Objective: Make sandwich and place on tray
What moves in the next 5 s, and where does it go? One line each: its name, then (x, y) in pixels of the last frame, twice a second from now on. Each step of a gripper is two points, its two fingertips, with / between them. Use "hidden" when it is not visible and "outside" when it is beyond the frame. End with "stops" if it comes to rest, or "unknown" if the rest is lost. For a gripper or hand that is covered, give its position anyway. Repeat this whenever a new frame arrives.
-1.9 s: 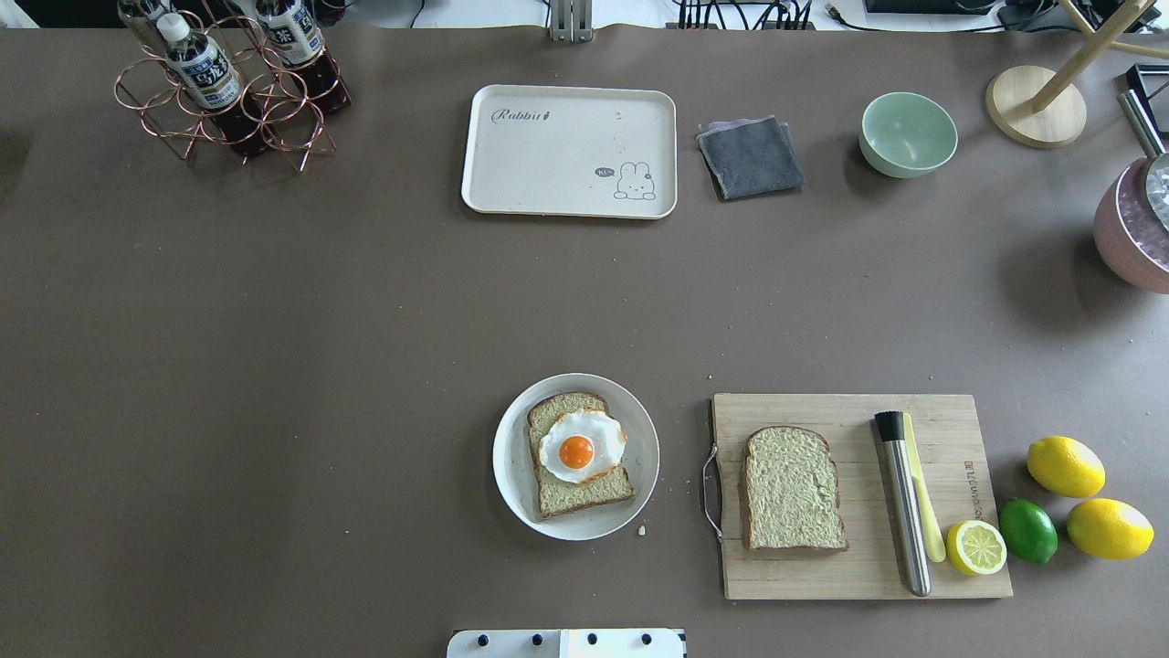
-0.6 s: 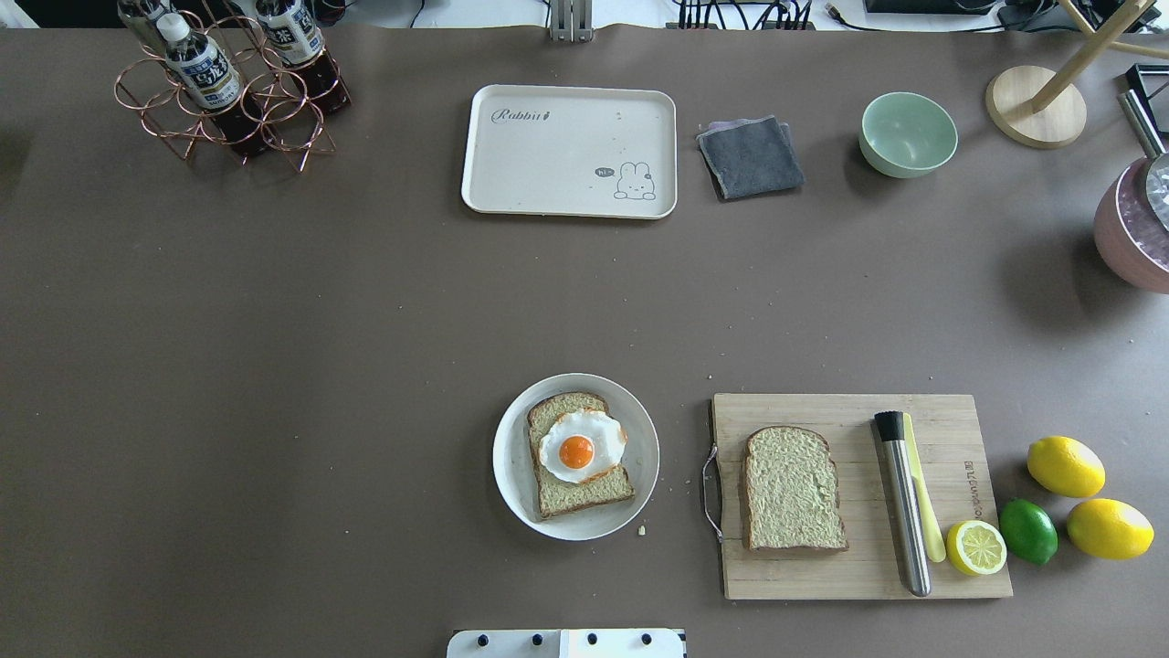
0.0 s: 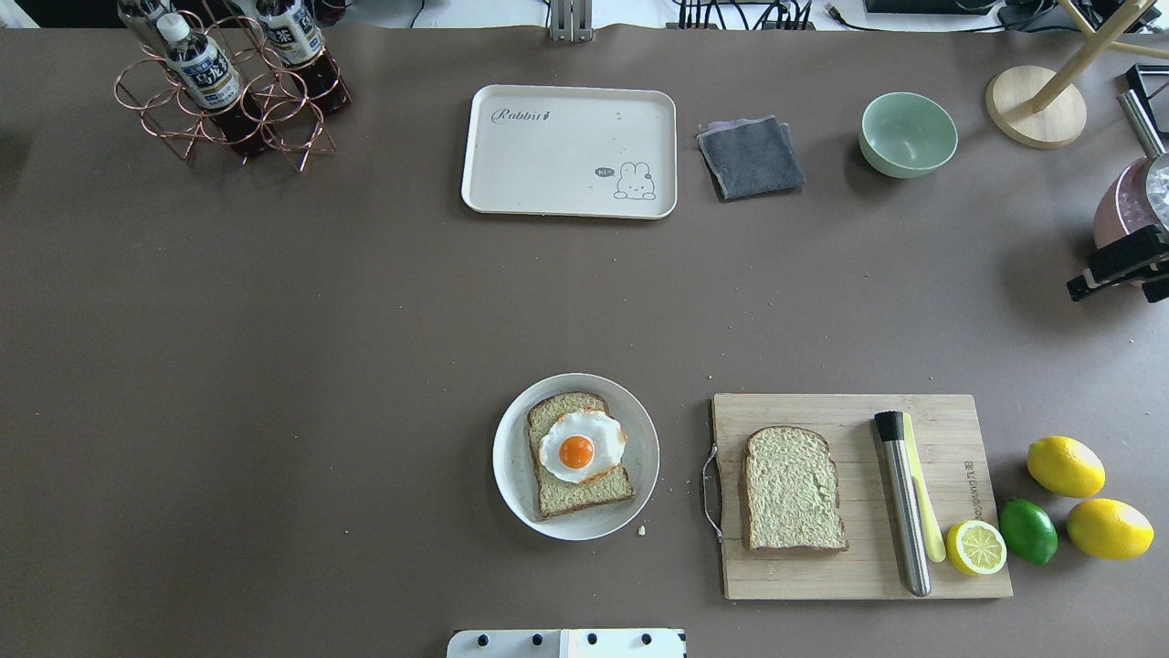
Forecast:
plain bread slice: (793, 492) (793, 492) (793, 492) (793, 492) (787, 488) (780, 484) (703, 457) (624, 443) (587, 446) (582, 451) (583, 456)
robot's right gripper: (1078, 292)/(1148, 292) (920, 348)/(988, 353) (838, 433)/(894, 437) (805, 478)/(853, 480) (808, 482)/(848, 484) (820, 482)/(826, 482) (754, 450)/(760, 450) (640, 435)/(645, 436) (616, 431)/(620, 431) (620, 440)/(624, 440) (616, 444)/(621, 444)

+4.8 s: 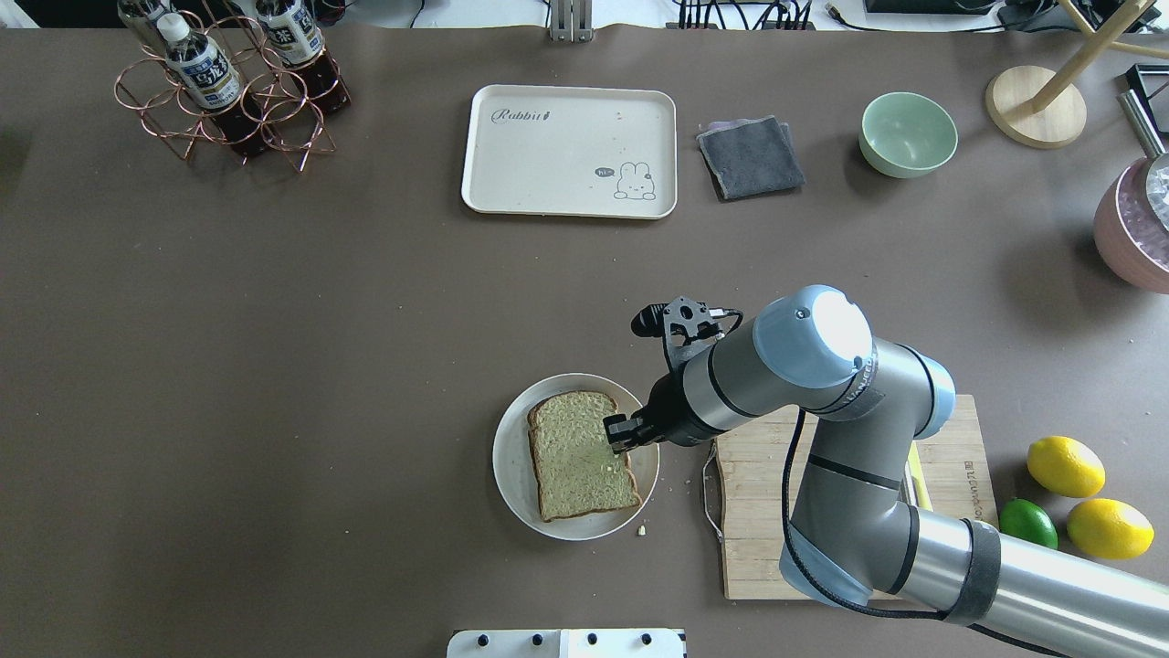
plain bread slice: (583, 455) (583, 457) (584, 458) (584, 459) (584, 459) (584, 459) (584, 459) (584, 459) (584, 459) (585, 419) (586, 366)
bread slice with egg topping: (577, 455) (577, 455) (577, 455) (577, 455) (577, 455) (577, 455) (577, 455) (577, 455) (577, 455) (578, 417) (578, 366)
round white plate: (575, 457) (575, 457) (575, 457) (575, 457) (575, 457) (575, 457) (575, 457) (575, 457) (575, 457) (575, 415) (575, 361)
robot's left gripper: outside outside outside (156, 351)/(223, 332) (344, 429)/(407, 409) (428, 492)/(485, 478) (467, 504)/(518, 493) (477, 500)/(522, 490) (494, 496)/(520, 491) (510, 474)/(513, 474) (497, 384)/(499, 383)
robot's right gripper: (618, 443)/(621, 443) (615, 444)/(621, 443) (611, 411)/(665, 405) (694, 339)/(759, 339) (863, 304)/(925, 297) (974, 311)/(1033, 297) (997, 321)/(1056, 305) (1002, 324)/(1061, 309) stops

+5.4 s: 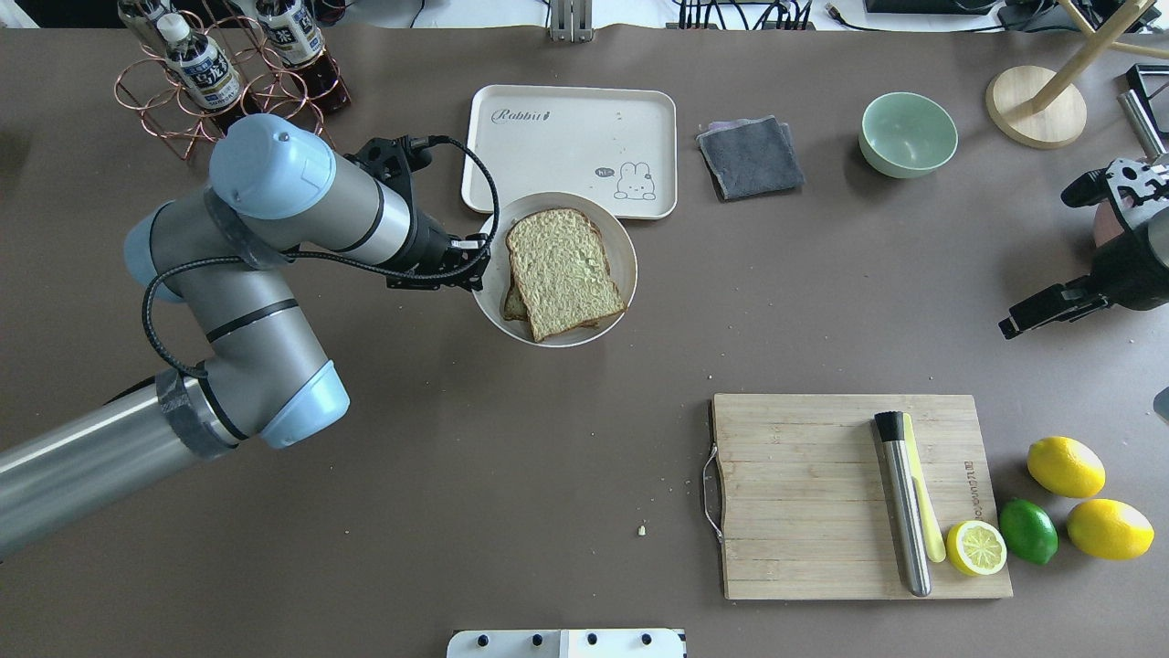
plain bread slice: (563, 272) (561, 182) (565, 157) (568, 147) stops
bread slice with egg topping: (557, 272) (556, 183) (560, 157) (563, 147) stops
round white plate: (553, 269) (550, 180) (553, 155) (556, 144) stops
robot's left gripper: (478, 285)/(481, 285) (481, 194)/(483, 193) (488, 168)/(490, 167) (492, 159)/(495, 159) (497, 155)/(499, 155) (464, 166)/(497, 156) (382, 191)/(430, 177) (149, 215)/(215, 218) outside outside outside
robot's right gripper: (1006, 330)/(1065, 313) (1003, 329)/(1061, 313) (993, 331)/(1050, 313) (987, 334)/(1045, 315) (984, 338)/(1041, 319) (982, 338)/(1039, 318) (979, 326)/(1036, 307) (1016, 300)/(1078, 285) (1100, 284)/(1165, 266) outside outside

